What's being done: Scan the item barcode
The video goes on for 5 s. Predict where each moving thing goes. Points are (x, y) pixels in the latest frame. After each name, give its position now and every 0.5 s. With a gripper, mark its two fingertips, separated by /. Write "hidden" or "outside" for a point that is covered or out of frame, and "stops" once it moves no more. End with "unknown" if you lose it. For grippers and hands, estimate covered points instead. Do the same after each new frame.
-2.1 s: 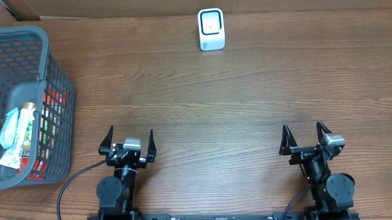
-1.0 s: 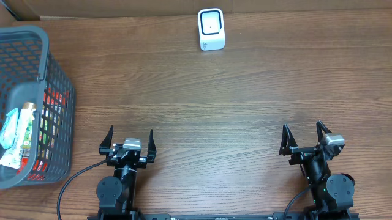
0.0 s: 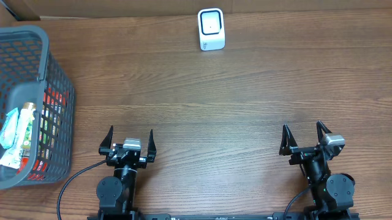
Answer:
robot's left gripper: (114, 127)/(148, 131) (114, 128)/(148, 132) (114, 128)/(148, 131) (117, 127)/(151, 131) (114, 123)/(150, 128) (116, 101)/(153, 111) (129, 78)/(164, 94) (120, 68)/(154, 69) outside/(25, 57) outside outside

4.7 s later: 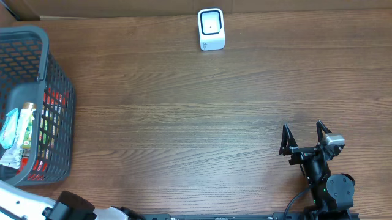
green snack pouch: (36, 132) (36, 132) (36, 132) (36, 132) (36, 132) (35, 131) (26, 119) (14, 85) (80, 93) (146, 101) (202, 113)
robot's left gripper: outside outside (5, 137)/(33, 116) (15, 133)/(43, 117) (32, 135)/(51, 124) (41, 131)/(45, 128) (23, 118)/(24, 117) (5, 42)/(7, 41) (147, 56)/(149, 56) (191, 89)/(192, 89) (204, 115)/(205, 115)

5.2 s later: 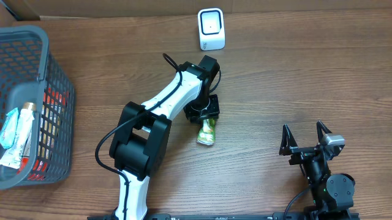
spaghetti pack with orange ends: (43, 134) (43, 134) (43, 134) (43, 134) (43, 134) (43, 134) (43, 134) (36, 125) (29, 116) (16, 97) (17, 71)
robot's left gripper: (202, 122)/(215, 120) (182, 82)/(208, 77) (37, 81)/(65, 58) outside (8, 145)/(30, 121) (19, 144)/(49, 128) (23, 134)/(54, 124) (34, 132)/(59, 125) (42, 126)/(44, 125) (7, 94)/(10, 93) outside

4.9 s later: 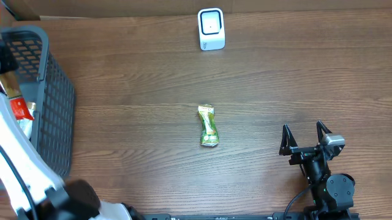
spaghetti pack with orange ends: (6, 71) (62, 72) (163, 104) (185, 128) stops
robot's left gripper: outside (64, 66)/(67, 65) (165, 96)/(167, 95) (172, 113)/(195, 108) (147, 61)/(179, 56) (30, 74)/(70, 58) (1, 115)/(30, 87) outside/(12, 81) outside/(21, 91) (12, 122)/(40, 112) (22, 131)/(46, 124)

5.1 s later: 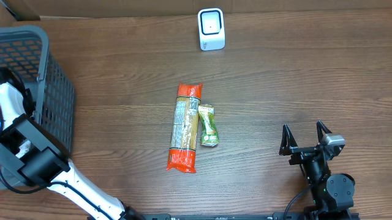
white tube with gold cap: (20, 136) (20, 136) (20, 133) (9, 89) (56, 58) (151, 86) (162, 112) stops
robot's left gripper: (22, 131)/(46, 124) (29, 127)/(42, 123) (41, 121)/(42, 121) outside (44, 44)/(45, 44) (153, 78)/(153, 78) (156, 103)/(167, 101) (148, 95)/(176, 91) (136, 62)/(168, 62) (73, 52)/(115, 42) outside/(23, 78)

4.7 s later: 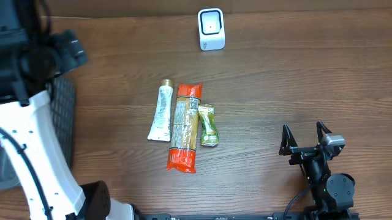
teal wipes packet: hidden hidden (15, 128) (15, 128) (15, 128) hidden hidden hidden (16, 125) hidden (83, 60)
robot's left gripper: (34, 71)/(74, 52) outside/(11, 92) outside/(15, 102) outside outside/(8, 110) (8, 128)/(38, 121) (1, 126)/(33, 121) (2, 137)/(24, 132) (23, 128)/(24, 128) outside (65, 70)/(66, 69)

